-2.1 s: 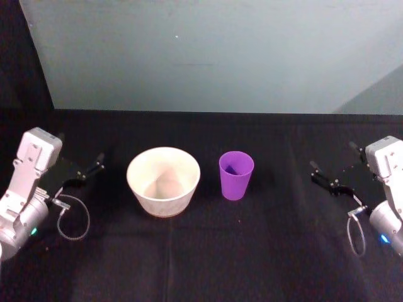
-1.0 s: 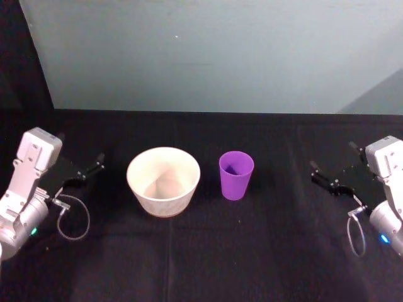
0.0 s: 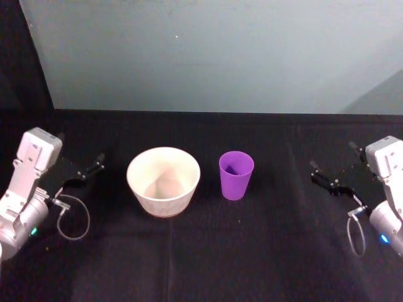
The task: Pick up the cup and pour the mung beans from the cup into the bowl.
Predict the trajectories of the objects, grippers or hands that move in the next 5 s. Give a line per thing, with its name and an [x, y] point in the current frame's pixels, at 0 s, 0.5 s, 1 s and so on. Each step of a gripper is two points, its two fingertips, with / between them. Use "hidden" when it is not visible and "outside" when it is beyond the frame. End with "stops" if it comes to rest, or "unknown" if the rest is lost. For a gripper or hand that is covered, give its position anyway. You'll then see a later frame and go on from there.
purple cup: [236, 175] [236, 175] [236, 175] [236, 175] [236, 175] [236, 175] [235, 174] [235, 174] [236, 170] [239, 157] [243, 141]
robot's right gripper: [312, 162]/[349, 143] [312, 162]/[349, 143] [312, 162]/[349, 143] [294, 178]/[328, 156] [251, 186]/[281, 162] [227, 182]/[256, 160] [216, 178]/[245, 158] [215, 177]/[244, 158] [218, 173]/[241, 158] [223, 155]/[245, 142] [226, 134]/[249, 121]

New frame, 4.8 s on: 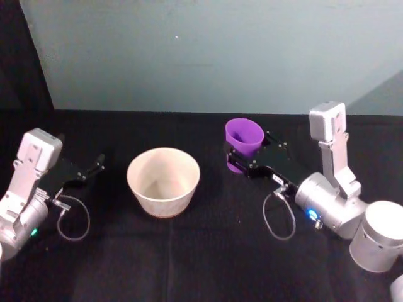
robot's right gripper: [225, 142]/[248, 129] [226, 133]/[250, 120] stops

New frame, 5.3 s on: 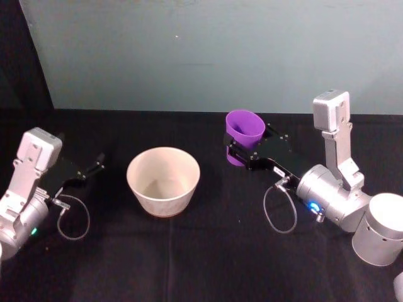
purple cup: [244, 137] [232, 136] [214, 136] [202, 138] [193, 140] [191, 143] [189, 145] [187, 147] [187, 148] stops
green mung beans: hidden [232, 139] [219, 142] hidden hidden hidden hidden [179, 158] [177, 159] [175, 162] [171, 168]
robot's right gripper: [226, 135]/[249, 122] [216, 138]/[239, 121] [199, 146]/[219, 121] [188, 150]/[202, 122] [185, 154]/[192, 124] [180, 157]/[182, 127] [178, 160]/[177, 131] [178, 161]/[174, 132] [179, 162]/[173, 134] [178, 163]/[171, 136] [177, 164]/[169, 137]

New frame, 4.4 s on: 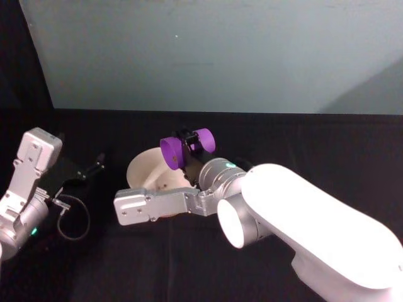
purple cup: [186, 148] [185, 149] [184, 150] [184, 151] [183, 152] [183, 152] [183, 151] [183, 151] [187, 149] [203, 142] [217, 142]
green mung beans: [176, 160] [172, 166] [168, 173] [165, 179] [164, 184] [164, 186] stops
robot's right gripper: [178, 163]/[172, 135] [177, 164]/[169, 136] [178, 165]/[168, 138] [178, 166]/[168, 139] [178, 167]/[167, 141] [179, 167]/[167, 141] [179, 166]/[165, 142] [179, 166]/[165, 142] [180, 164]/[167, 139] [193, 156]/[196, 126] [210, 151]/[225, 125]

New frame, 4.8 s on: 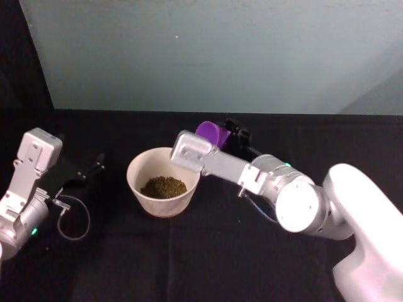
purple cup: [215, 138] [221, 149] [227, 161] [232, 169] [235, 172] [237, 174] stops
robot's right gripper: [206, 151]/[218, 123] [212, 153]/[231, 131] [215, 162]/[236, 146] [215, 169]/[236, 154] [215, 170]/[241, 152] [219, 153]/[250, 133] [251, 128]/[288, 112] [277, 137]/[315, 126] [279, 143]/[317, 132] stops

